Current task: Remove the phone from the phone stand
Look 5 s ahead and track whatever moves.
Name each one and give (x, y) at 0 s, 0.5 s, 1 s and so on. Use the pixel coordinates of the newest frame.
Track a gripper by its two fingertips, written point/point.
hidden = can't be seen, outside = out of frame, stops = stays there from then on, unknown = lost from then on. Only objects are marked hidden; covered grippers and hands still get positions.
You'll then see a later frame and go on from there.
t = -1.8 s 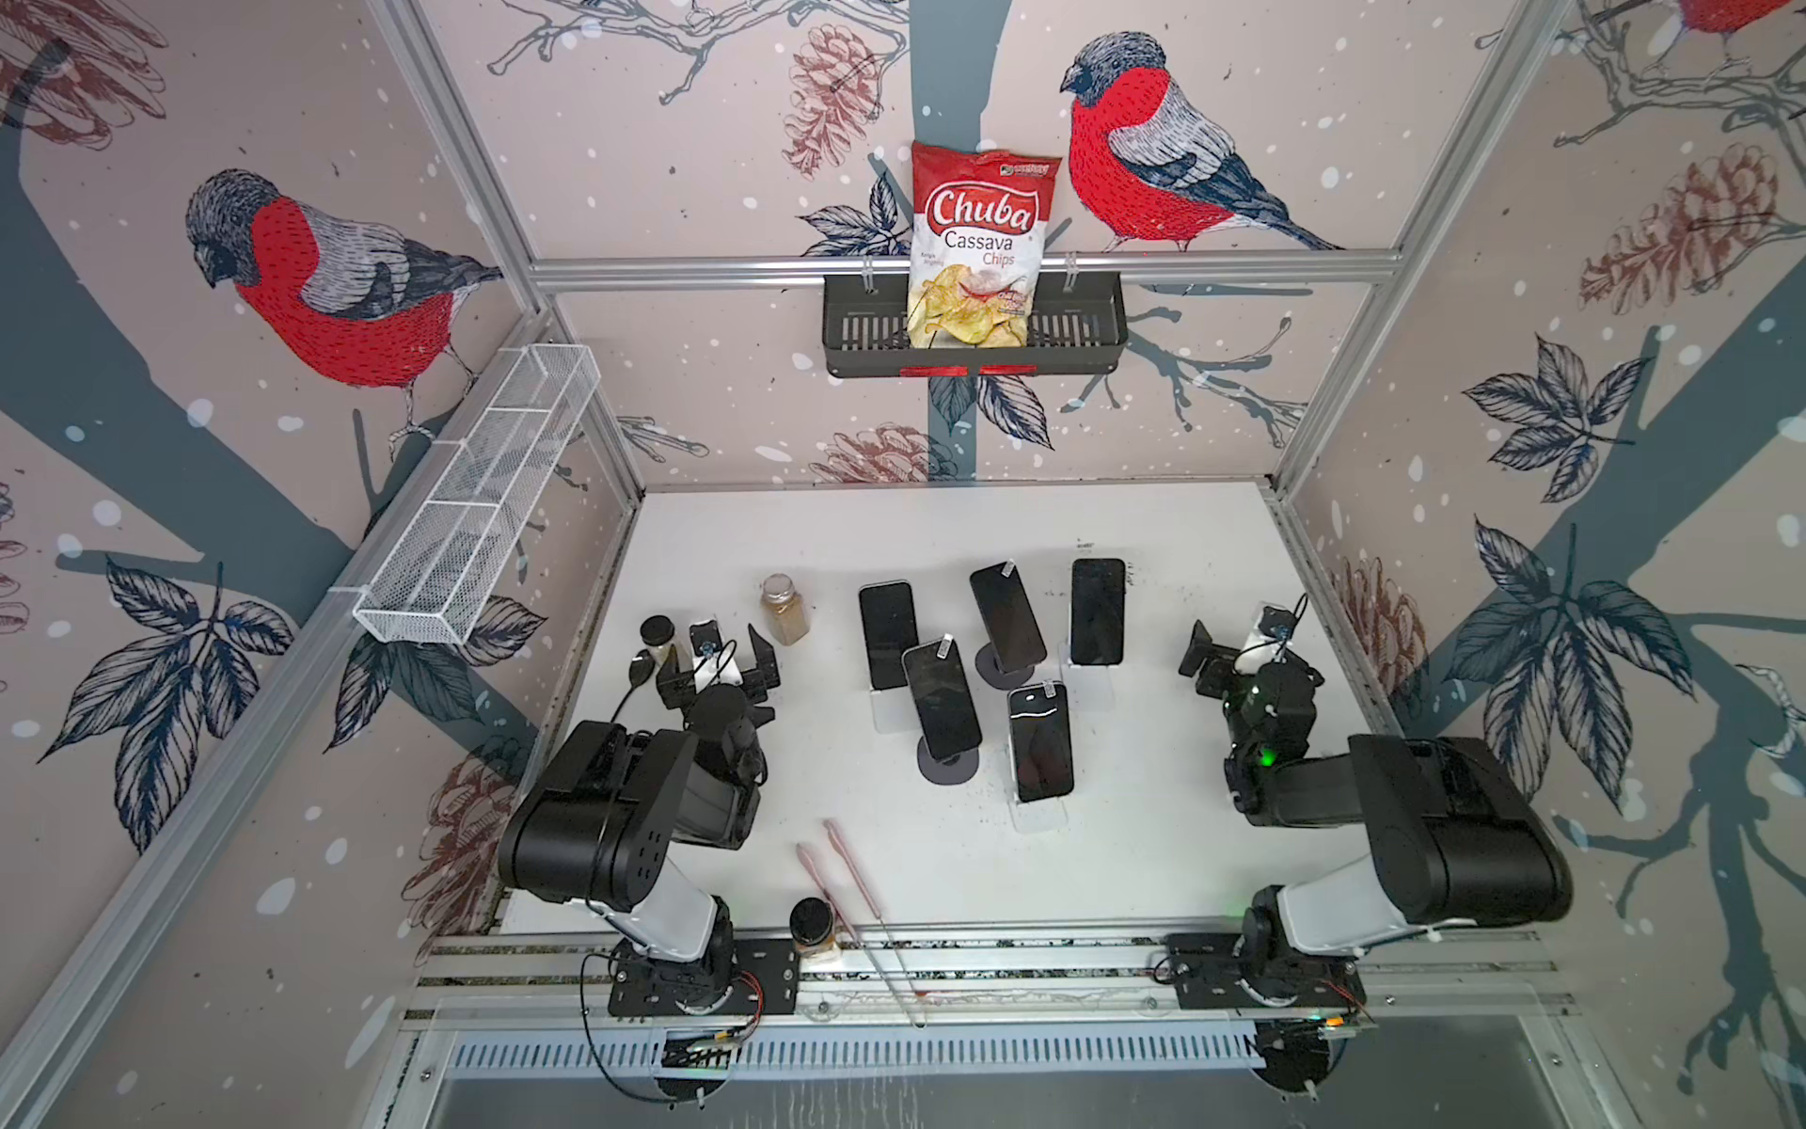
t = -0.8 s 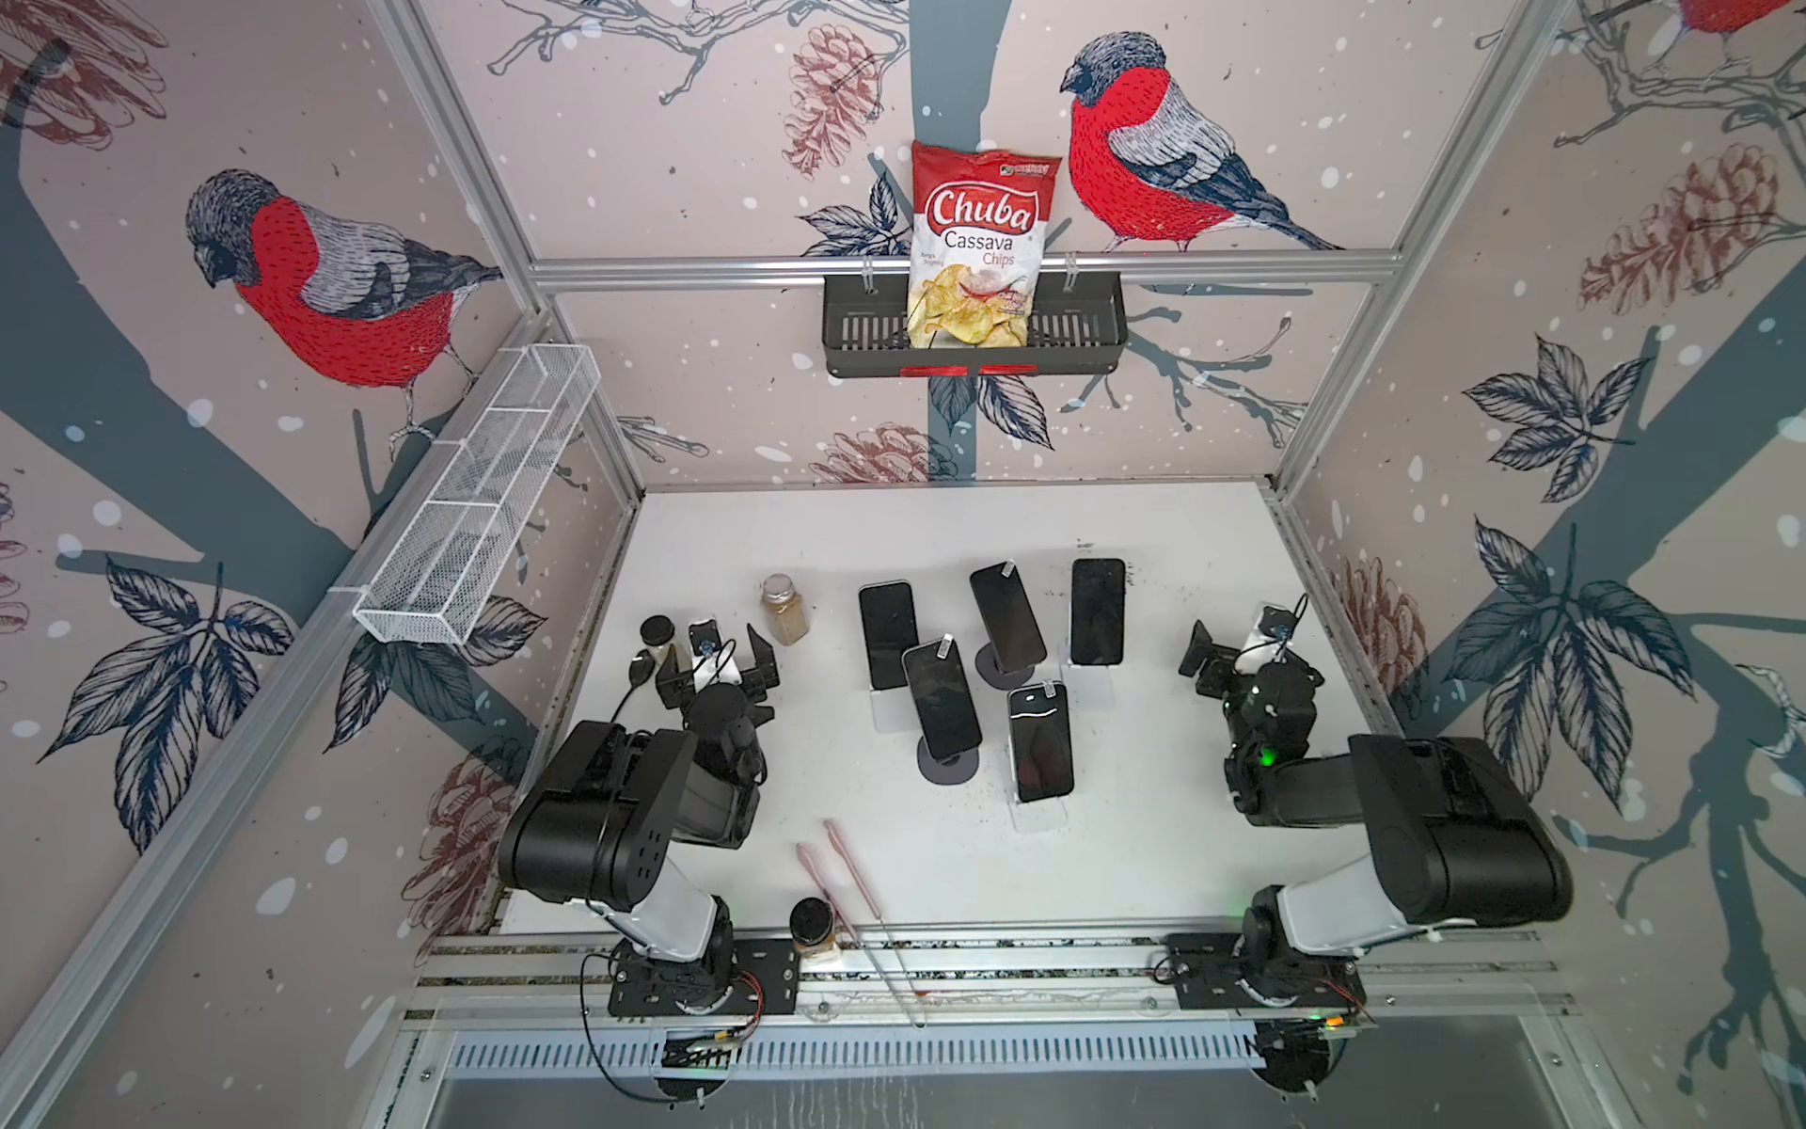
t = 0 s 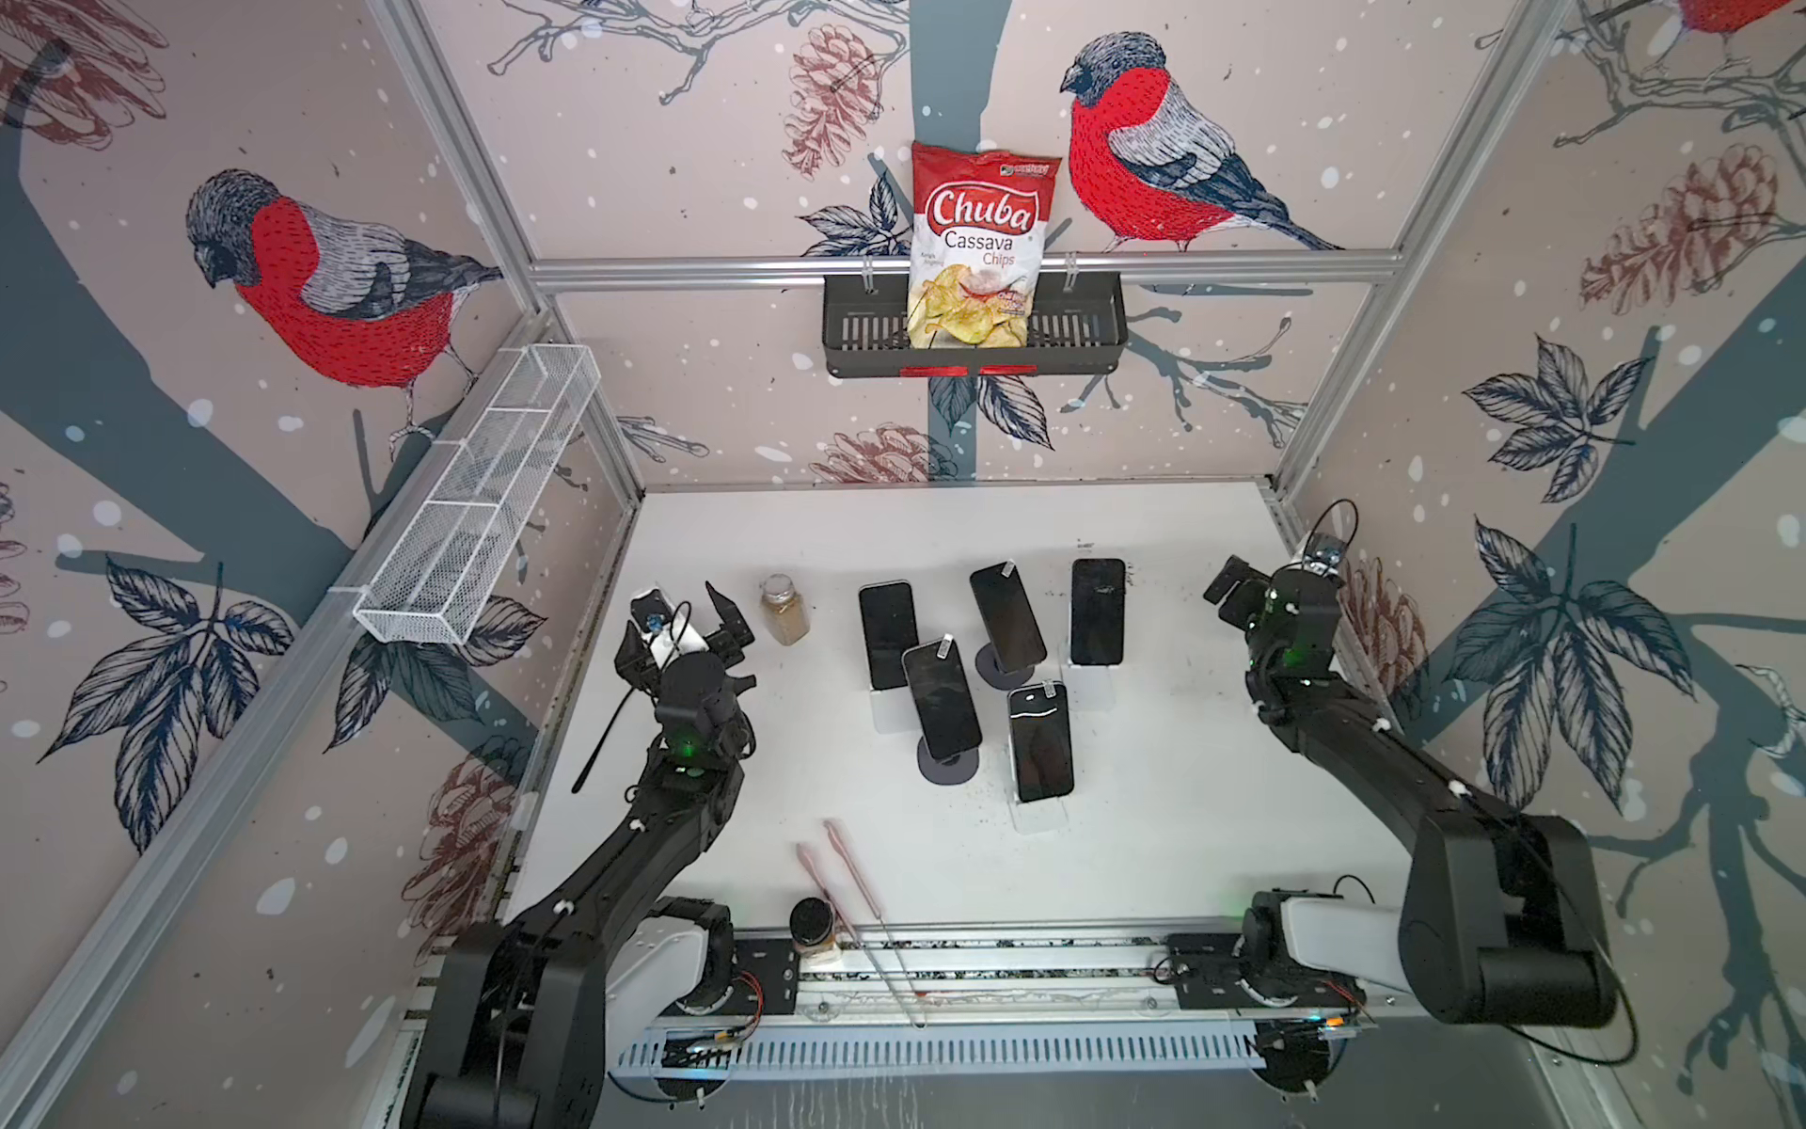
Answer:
robot's left gripper: (635, 621)/(707, 586) (655, 633)/(727, 594) (723, 645)/(796, 622) (793, 677)/(861, 671) (844, 678)/(901, 682) stops
robot's right gripper: (1230, 560)/(1297, 593) (1198, 556)/(1266, 589) (1180, 588)/(1252, 615) (1151, 630)/(1222, 650) (1117, 621)/(1188, 633) (1079, 620)/(1148, 623) (1071, 620)/(1138, 620) (1067, 603)/(1134, 604) (1065, 592)/(1131, 593) stops

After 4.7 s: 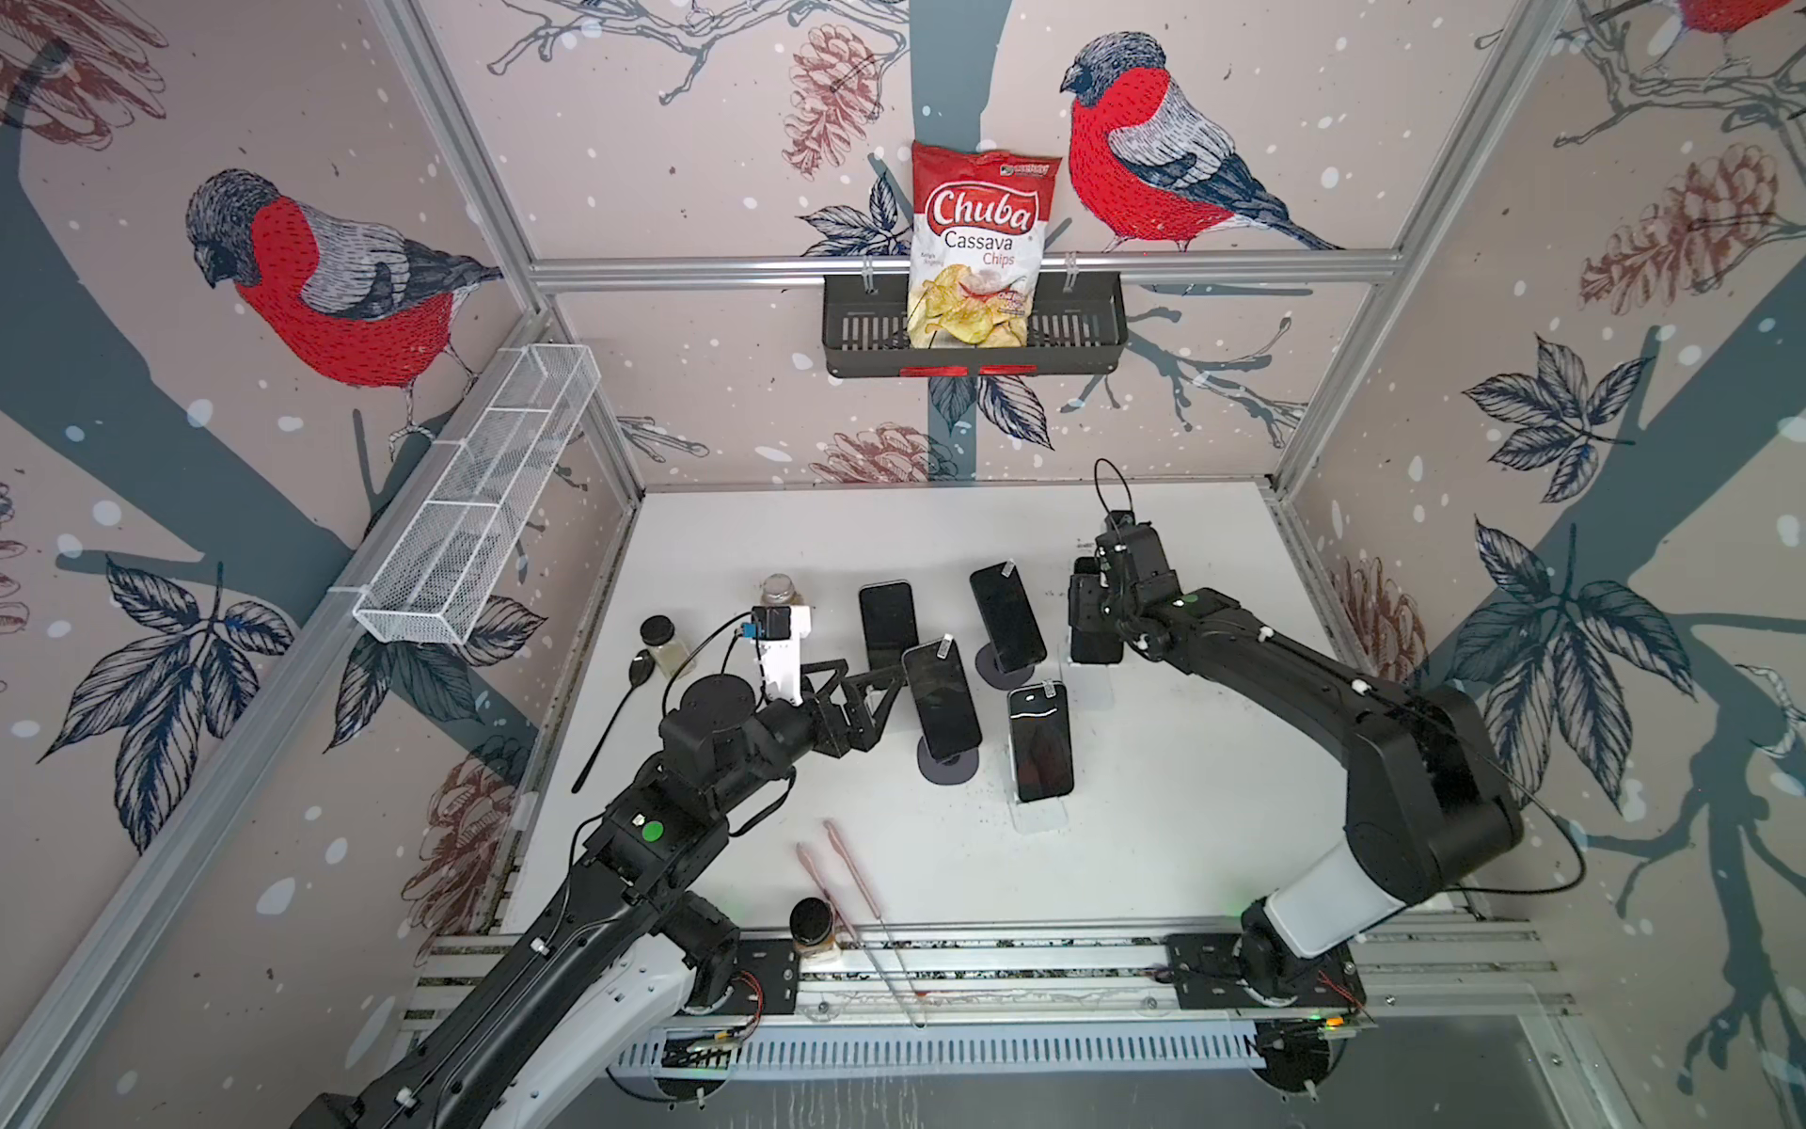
black smartphone: (1098, 612) (1098, 604) (1136, 594) (1162, 614) (1162, 632) (1152, 636) (1144, 635) (1139, 629) (1135, 618) (1129, 605) (1125, 595)
robot's right gripper: (1072, 594)/(1119, 594) (1071, 587)/(1121, 588) (1100, 564)/(1152, 567) (1151, 599)/(1202, 608) (1142, 615)/(1192, 624) (1130, 622)/(1177, 629) (1119, 618)/(1164, 624) (1111, 615)/(1156, 620) (1108, 601)/(1151, 606) (1103, 592)/(1147, 597) (1098, 586)/(1141, 588)

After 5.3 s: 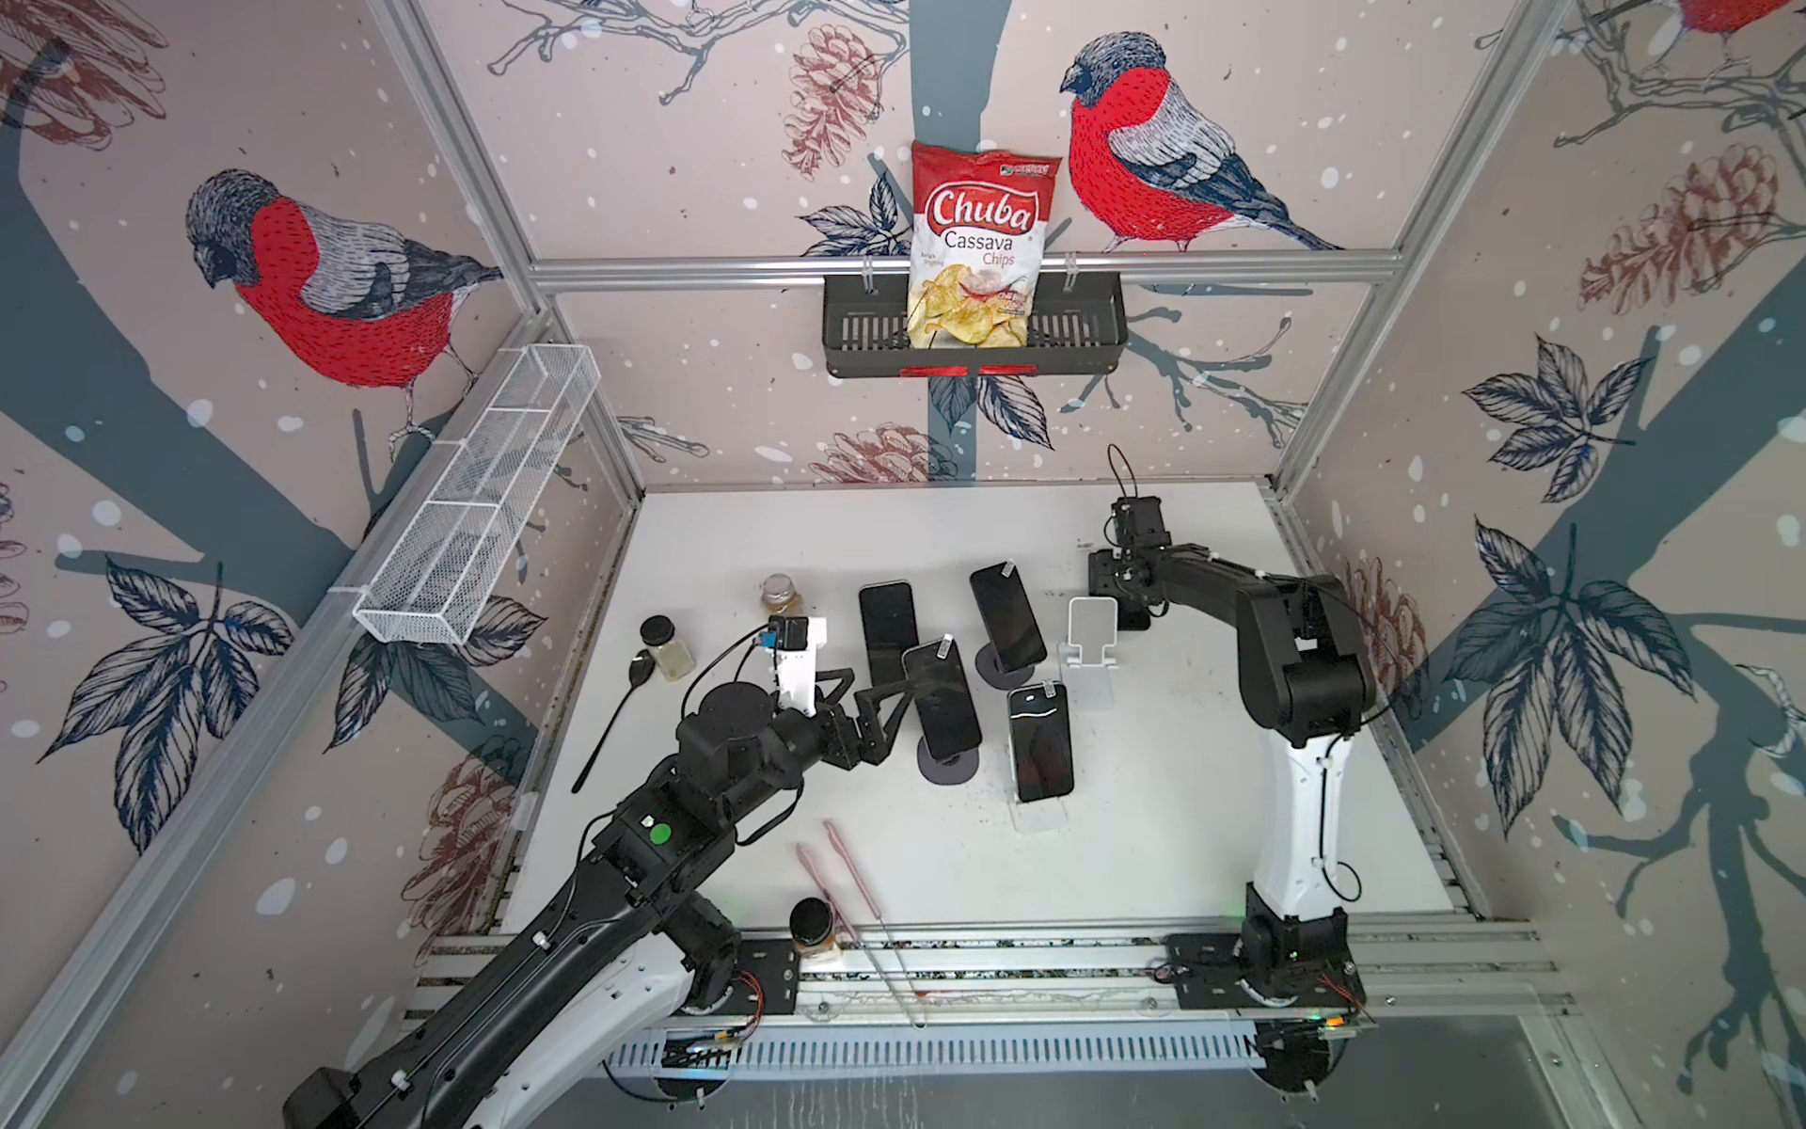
white phone stand: (1092, 635) (1092, 635) (1092, 635) (1092, 635) (1092, 635) (1092, 635) (1092, 635) (1092, 635) (1092, 632) (1087, 606) (1077, 577)
robot's left gripper: (856, 674)/(913, 687) (854, 674)/(912, 687) (856, 672)/(914, 684) (855, 676)/(915, 687) (889, 685)/(952, 702) (911, 695)/(976, 716) stops
robot's right gripper: (1096, 586)/(1140, 585) (1094, 583)/(1139, 580) (1093, 583)/(1143, 581) (1113, 561)/(1170, 566) (1117, 546)/(1184, 555) (1075, 599)/(1142, 599) (1066, 622)/(1132, 621) (1064, 619)/(1119, 619) (1070, 615)/(1114, 615) (1073, 573)/(1117, 572) (1055, 544)/(1096, 542)

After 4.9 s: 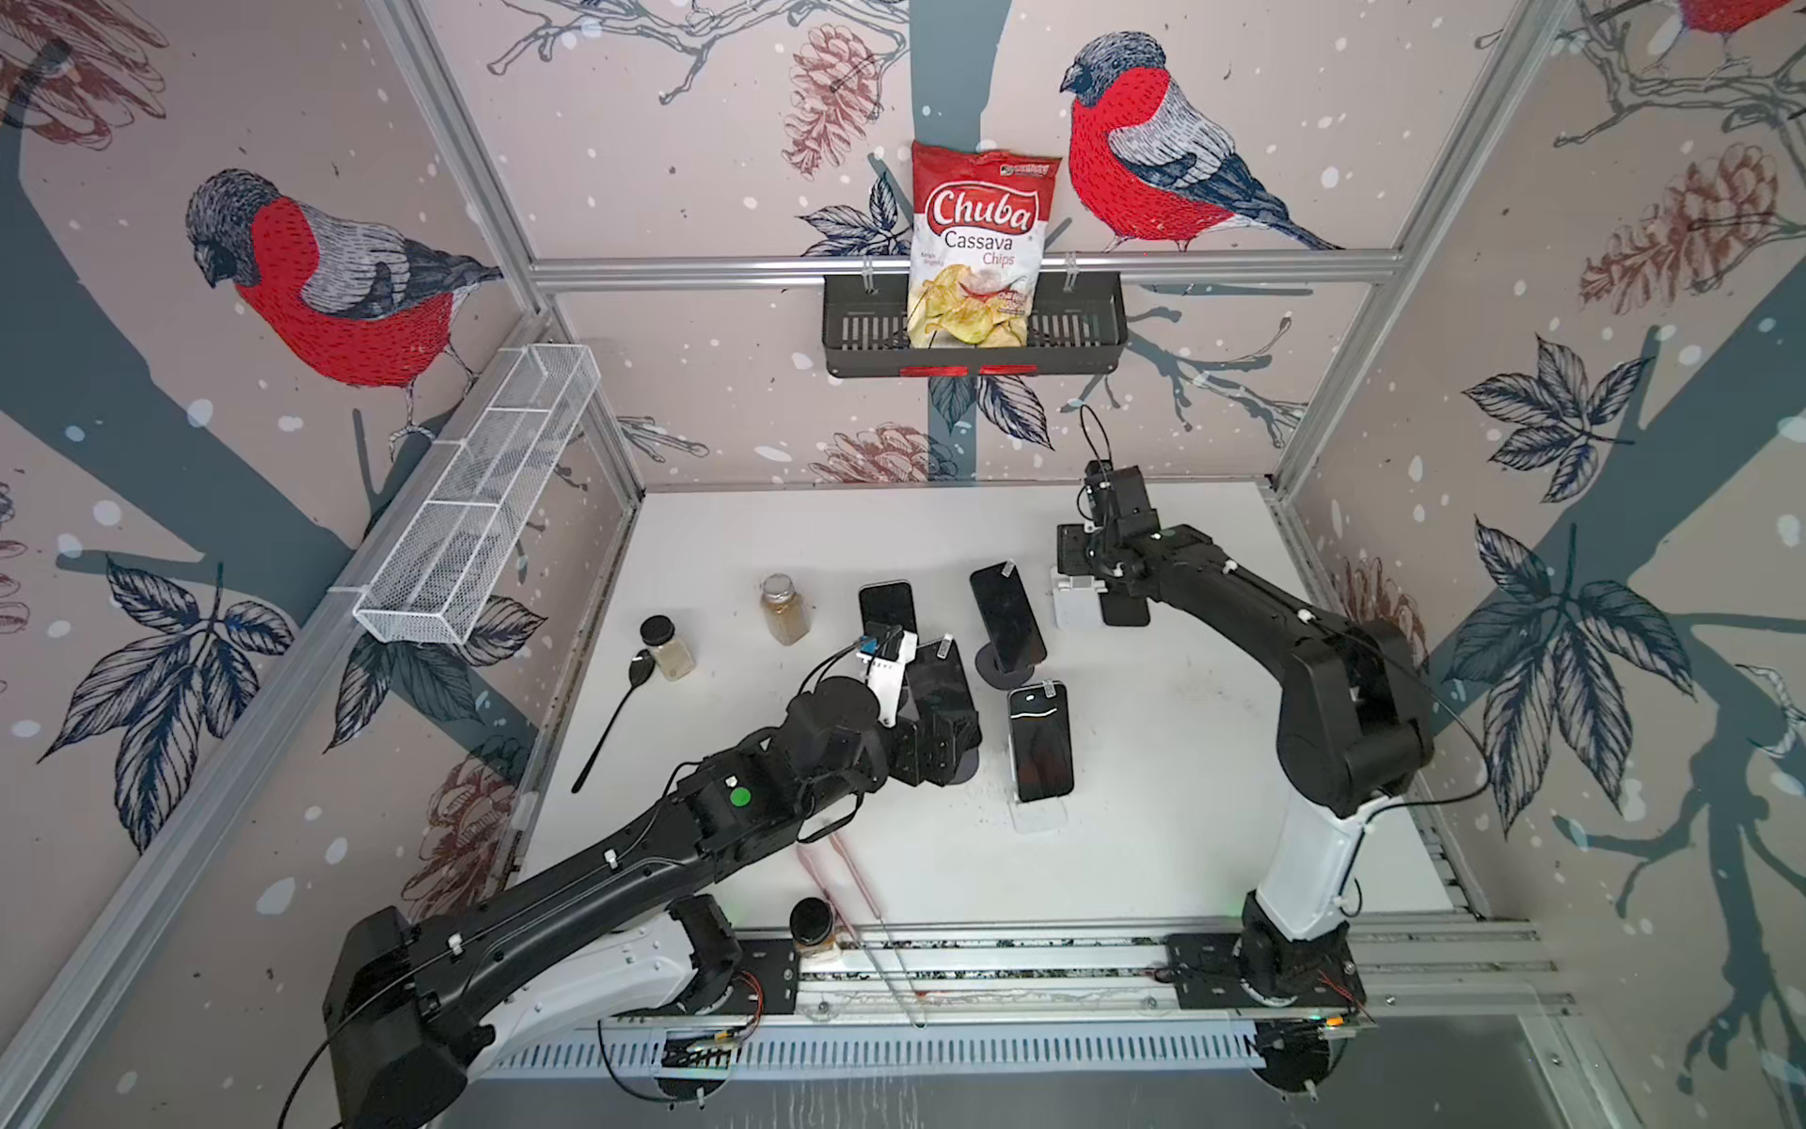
robot's left gripper: (910, 695)/(976, 717) (900, 688)/(968, 708) (898, 689)/(965, 710) (889, 685)/(957, 703) (884, 692)/(955, 708) (882, 718)/(953, 731) (882, 727)/(951, 740) stops
robot's right gripper: (1059, 546)/(1100, 544) (1050, 544)/(1090, 542) (1046, 542)/(1090, 540) (1047, 517)/(1103, 515) (1050, 546)/(1113, 542) (1056, 625)/(1124, 615) (1032, 682)/(1101, 664) (1020, 698)/(1091, 679) (1018, 717)/(1090, 695) (1004, 719)/(1074, 698) (999, 718)/(1065, 699)

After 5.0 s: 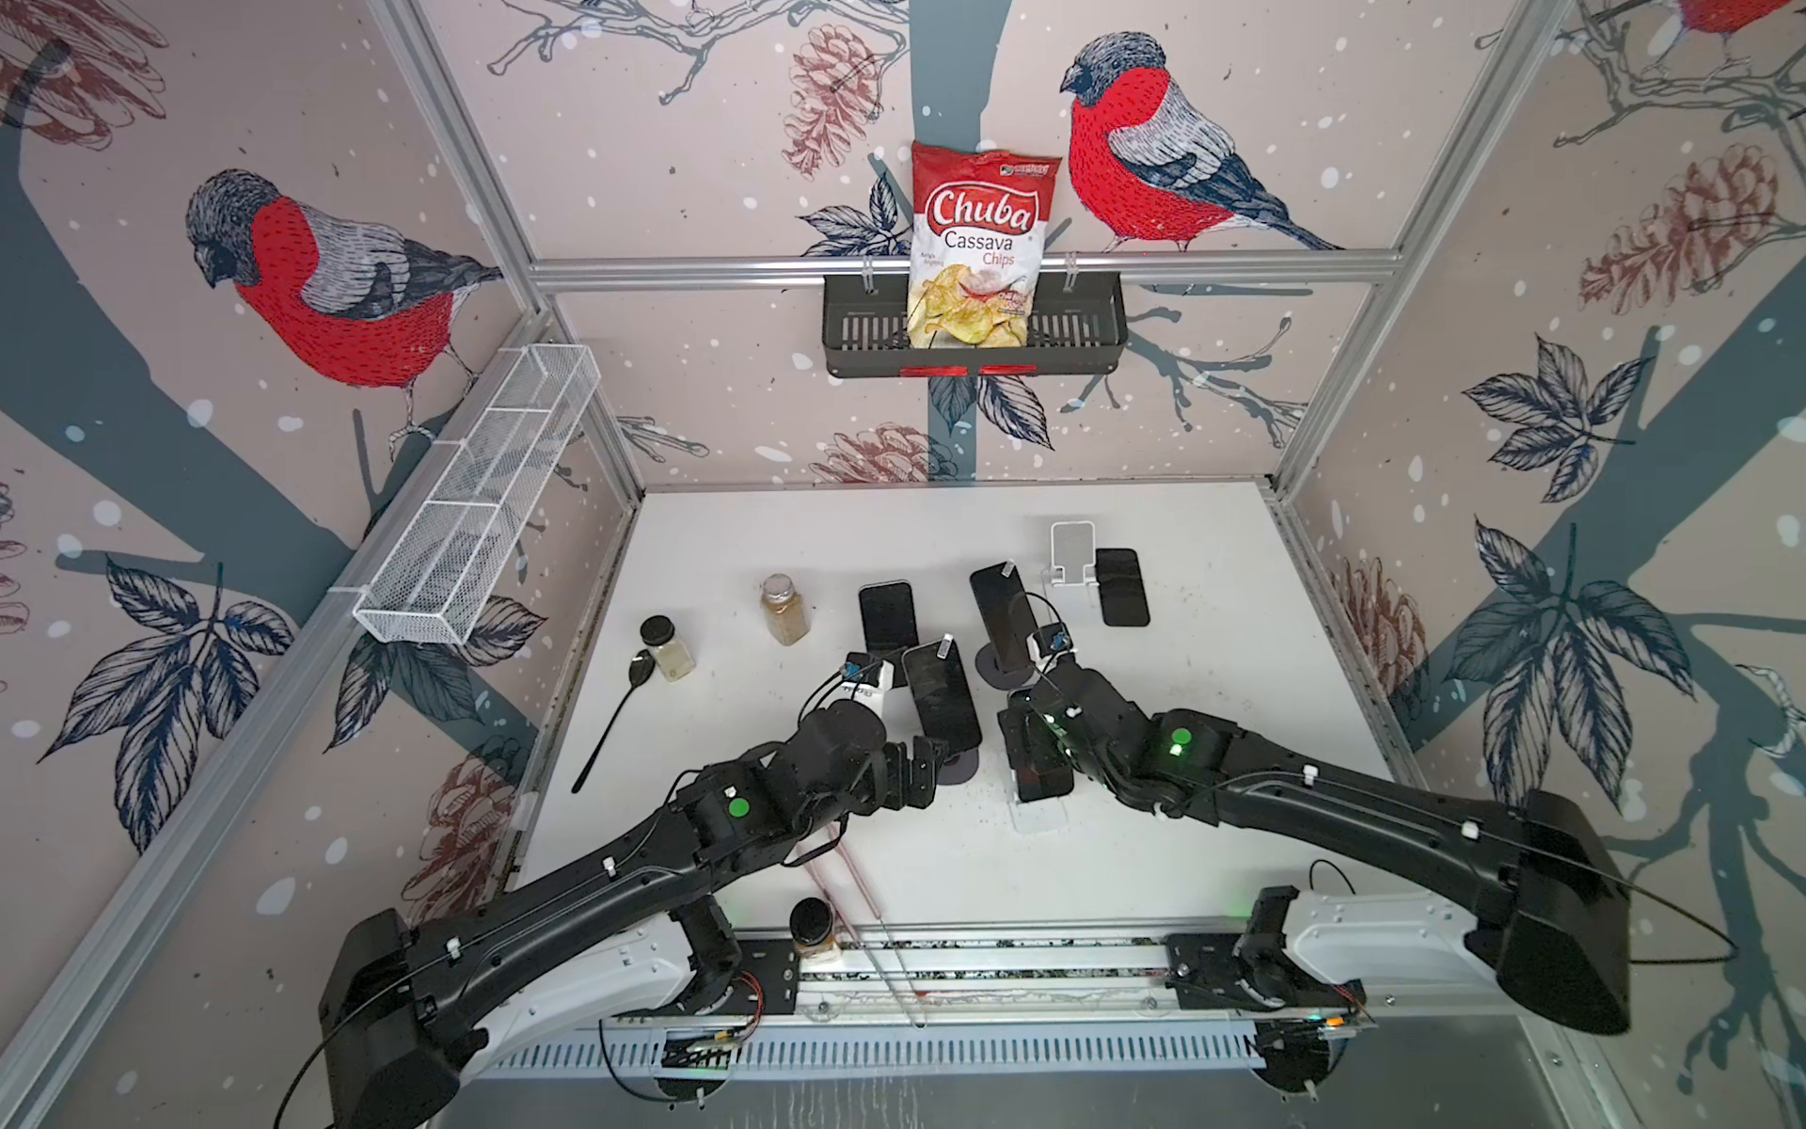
black smartphone: (1041, 742) (1042, 741) (1044, 738) (1061, 721) (1107, 708) (1156, 694) (1178, 663) (1193, 631) (1198, 606) (1189, 592) (1183, 583)
robot's right gripper: (999, 718)/(1065, 699) (1002, 720)/(1056, 703) (1004, 717)/(1056, 701) (1014, 693)/(1067, 679) (1078, 671)/(1134, 666) (1130, 666)/(1186, 670) (1158, 623)/(1212, 630) (1184, 593)/(1235, 601) (1177, 575)/(1225, 579) (1161, 566)/(1205, 568) (1153, 566)/(1194, 567)

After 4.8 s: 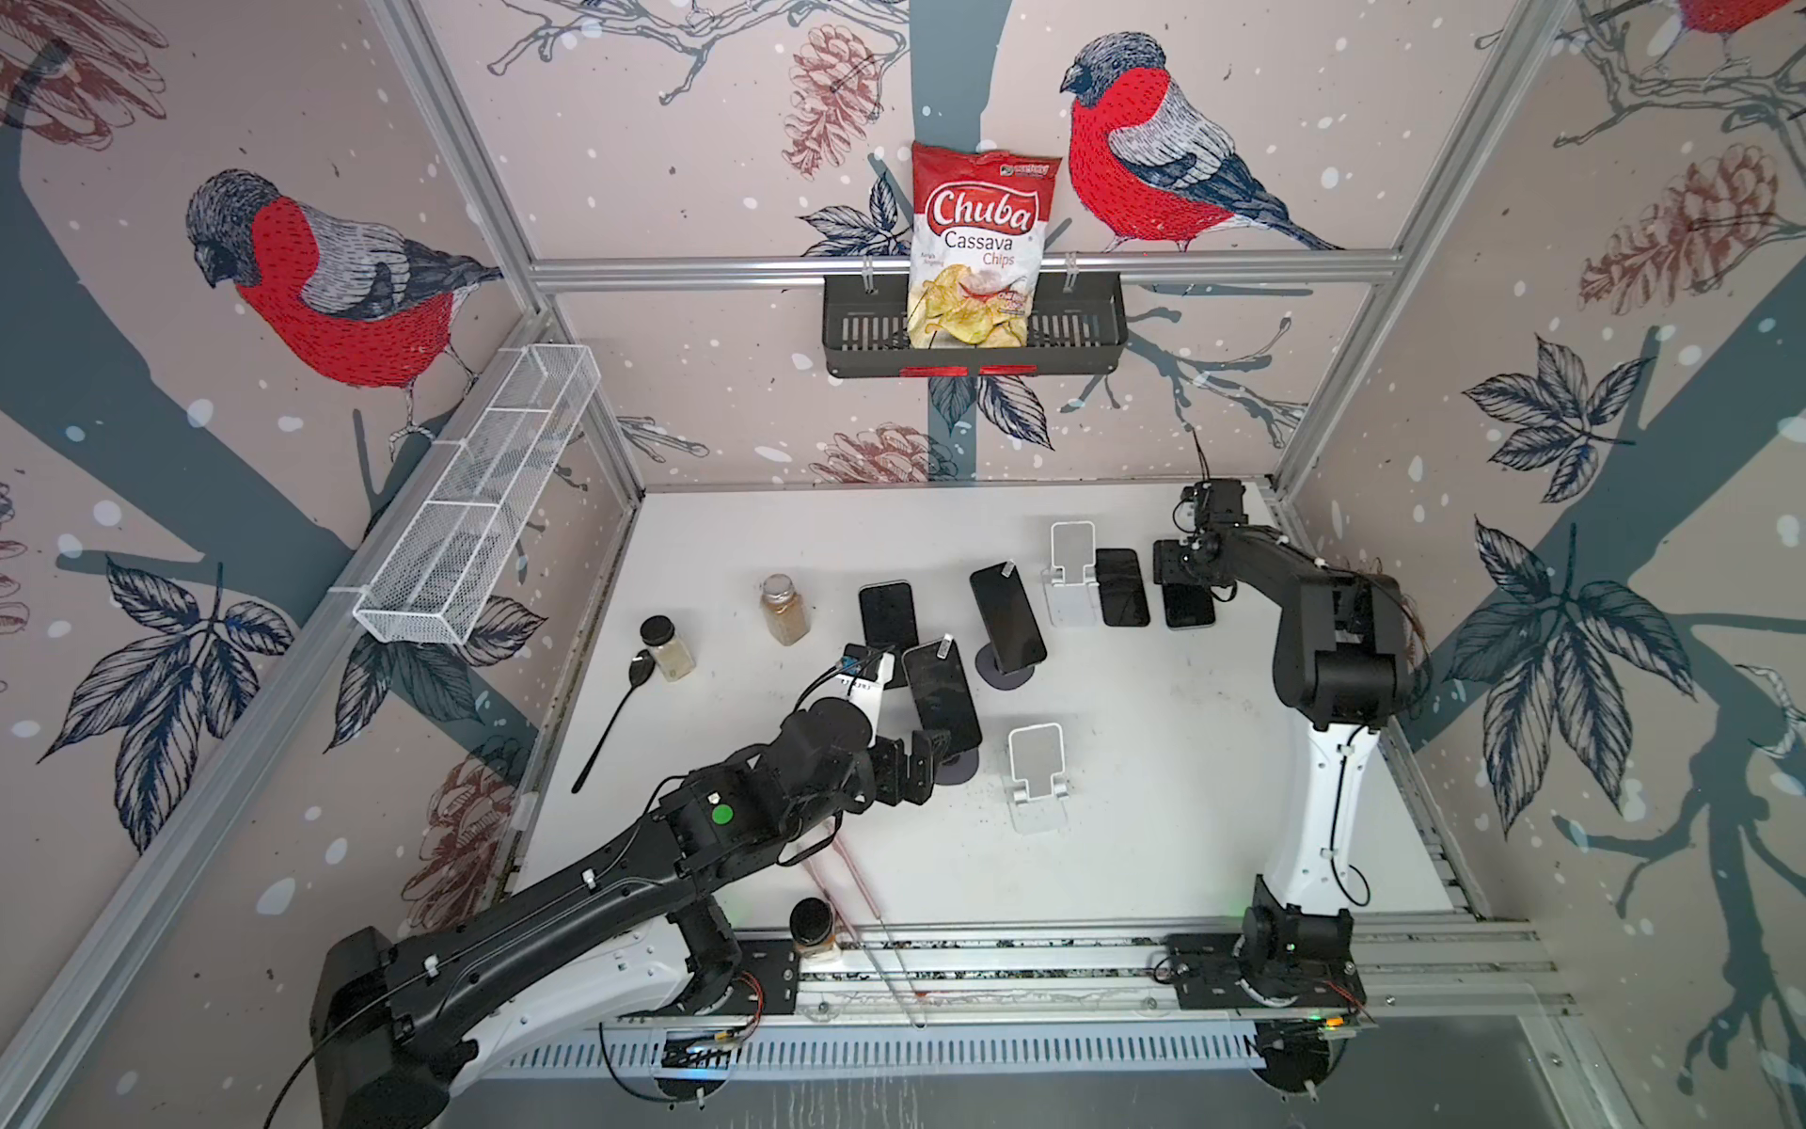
robot's right gripper: (1156, 569)/(1198, 570) (1149, 561)/(1189, 563) (1143, 559)/(1186, 561) (1141, 560)/(1186, 562) (1140, 564)/(1188, 566) (1142, 552)/(1193, 557) (1108, 577)/(1164, 581) (1054, 610)/(1118, 604) (1029, 657)/(1096, 642) (1008, 717)/(1076, 695) (995, 744)/(1067, 728)

